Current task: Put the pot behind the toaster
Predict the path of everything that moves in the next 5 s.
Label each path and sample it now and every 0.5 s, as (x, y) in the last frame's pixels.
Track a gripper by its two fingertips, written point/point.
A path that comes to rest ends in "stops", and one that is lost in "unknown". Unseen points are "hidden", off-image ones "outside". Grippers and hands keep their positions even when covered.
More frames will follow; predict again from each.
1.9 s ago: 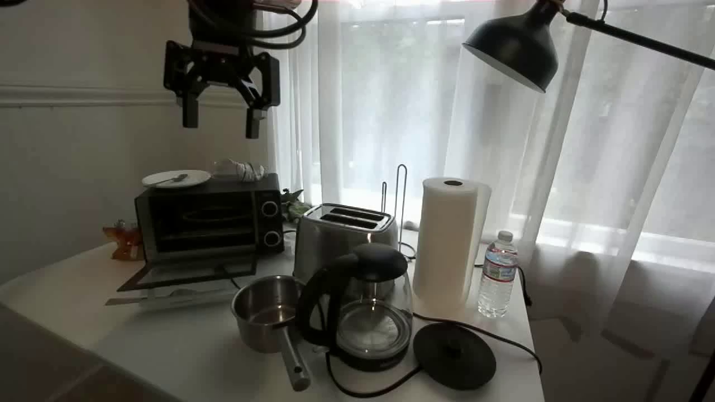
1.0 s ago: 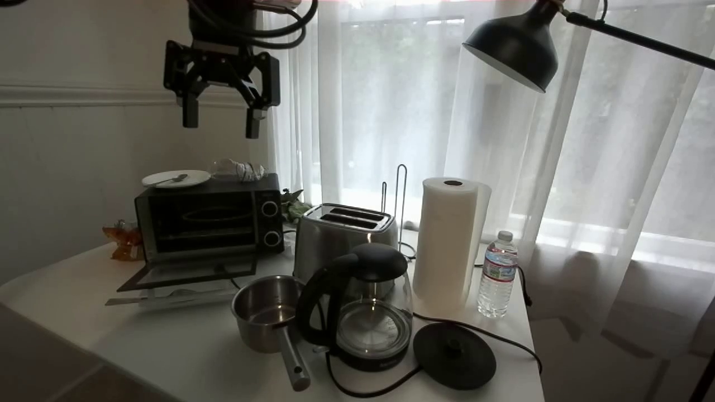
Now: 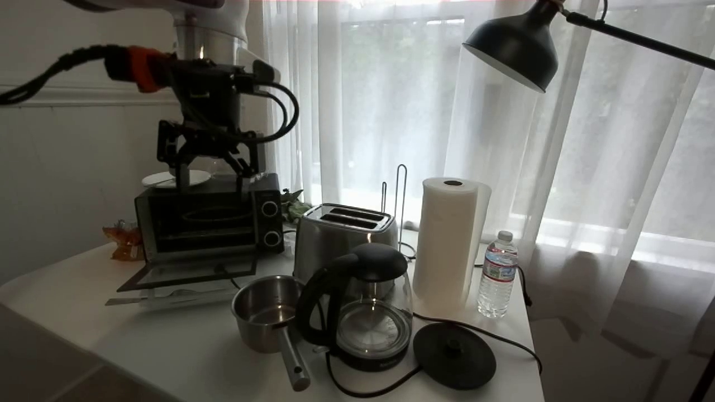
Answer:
steel pot with long handle: (271, 320) (271, 320) (271, 320) (271, 320) (271, 320) (271, 320) (271, 320) (274, 318) (274, 311) (256, 272) (245, 226)
gripper: (241, 200)/(188, 193) (227, 235)/(189, 227) (228, 251)/(190, 244) (229, 262)/(190, 255) (235, 289)/(196, 281) (245, 298)/(205, 293) (258, 295)/(222, 294) (252, 304)/(237, 304) (240, 305)/(236, 305) (214, 285)/(211, 286) (207, 221)/(204, 221)

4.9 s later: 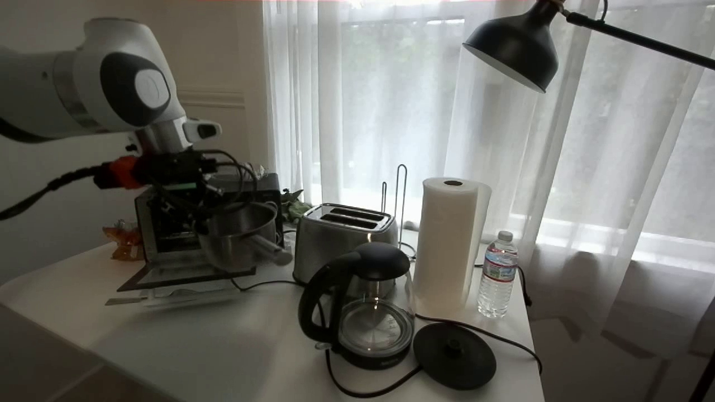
steel pot with long handle: (241, 238) (271, 155) (291, 157) (291, 158) (300, 165) (317, 173) (323, 184) (330, 195) (333, 203) (334, 209) (335, 213)
gripper: (204, 234)/(201, 234) (237, 155)/(234, 156) (260, 162)/(257, 163) (259, 160)/(256, 160) (269, 171)/(267, 172) (292, 183)/(290, 184) (307, 193)/(306, 194) (317, 207)/(316, 208) (313, 222)/(312, 223) (316, 226)/(314, 227) (315, 228)/(314, 230)

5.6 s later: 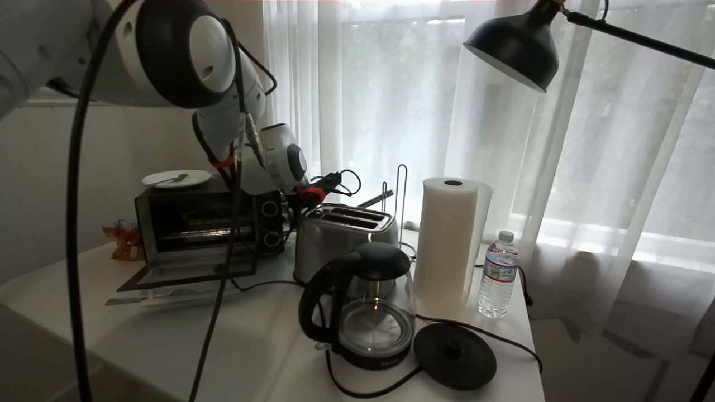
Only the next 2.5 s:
gripper: (316, 236)/(315, 238) (323, 229)/(315, 238) (328, 211)/(312, 228) (315, 191)/(290, 200) (318, 175)/(285, 176) (316, 175)/(278, 173)

